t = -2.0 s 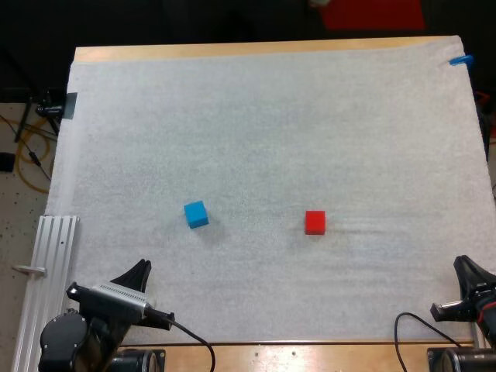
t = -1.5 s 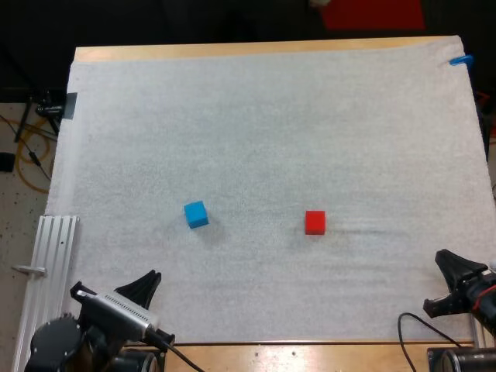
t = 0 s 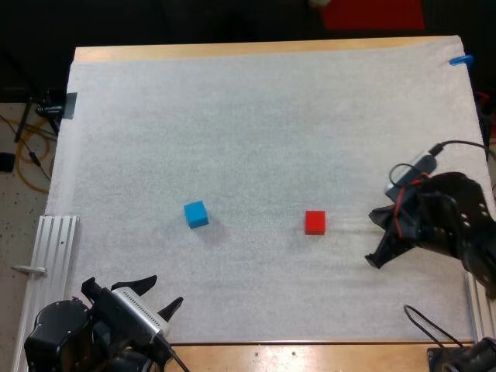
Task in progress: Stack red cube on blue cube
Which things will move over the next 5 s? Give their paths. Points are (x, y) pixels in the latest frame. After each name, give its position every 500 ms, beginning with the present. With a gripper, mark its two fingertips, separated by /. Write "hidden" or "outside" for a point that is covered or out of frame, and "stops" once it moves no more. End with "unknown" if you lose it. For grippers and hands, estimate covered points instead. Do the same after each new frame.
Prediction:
red cube: (315, 222) (315, 222) (315, 222) (315, 222) (309, 215) (303, 208) (298, 210) (297, 214) (297, 214) hidden hidden
robot's right gripper: (374, 212)/(374, 212) (353, 206)/(353, 206) (324, 211)/(324, 211) (309, 231)/(320, 200) (309, 234)/(321, 205) (309, 223)/(316, 205) (316, 206)/(320, 196) (318, 211)/(327, 190) (310, 214)/(318, 181) (293, 221)/(300, 192) (294, 222)/(299, 204)

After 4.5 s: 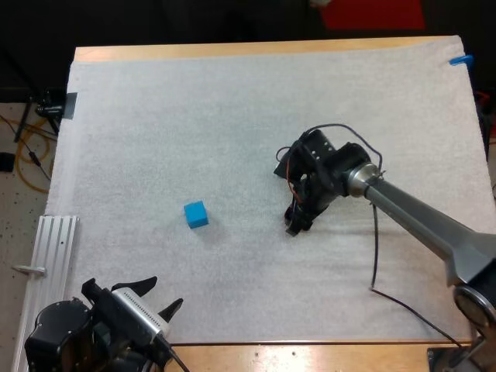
red cube: hidden hidden (253, 189) (237, 194) (217, 201) (196, 207) stops
robot's left gripper: (154, 284)/(178, 301) (154, 286)/(178, 304) (145, 286)/(171, 301) (145, 287)/(171, 300) (145, 290)/(170, 303) (145, 290)/(170, 304) (144, 290)/(170, 303) (144, 290)/(170, 303) (140, 269)/(167, 281) (146, 204)/(174, 214) (152, 184)/(180, 192)
robot's right gripper: (293, 221)/(300, 192) (294, 222)/(299, 204) (268, 194)/(272, 172) (207, 199)/(209, 178) (194, 217)/(196, 196) (191, 215)/(193, 195) (192, 220)/(195, 194) (188, 217)/(192, 189) (195, 179)/(204, 149) (304, 82)/(328, 60) (431, 111)/(466, 97)

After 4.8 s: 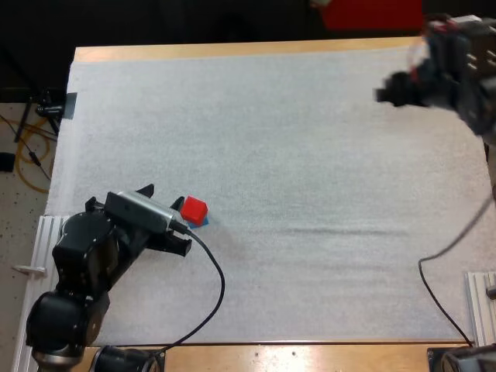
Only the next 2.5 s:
robot's left gripper: (154, 189)/(181, 198) (120, 171)/(150, 174) (123, 217)/(153, 225) (124, 275)/(154, 283) (123, 256)/(152, 265) (132, 257)/(160, 264)
robot's right gripper: (387, 84)/(418, 67) (472, 151)/outside (486, 214)/outside (462, 273)/outside (460, 261)/outside (453, 261)/(493, 252)

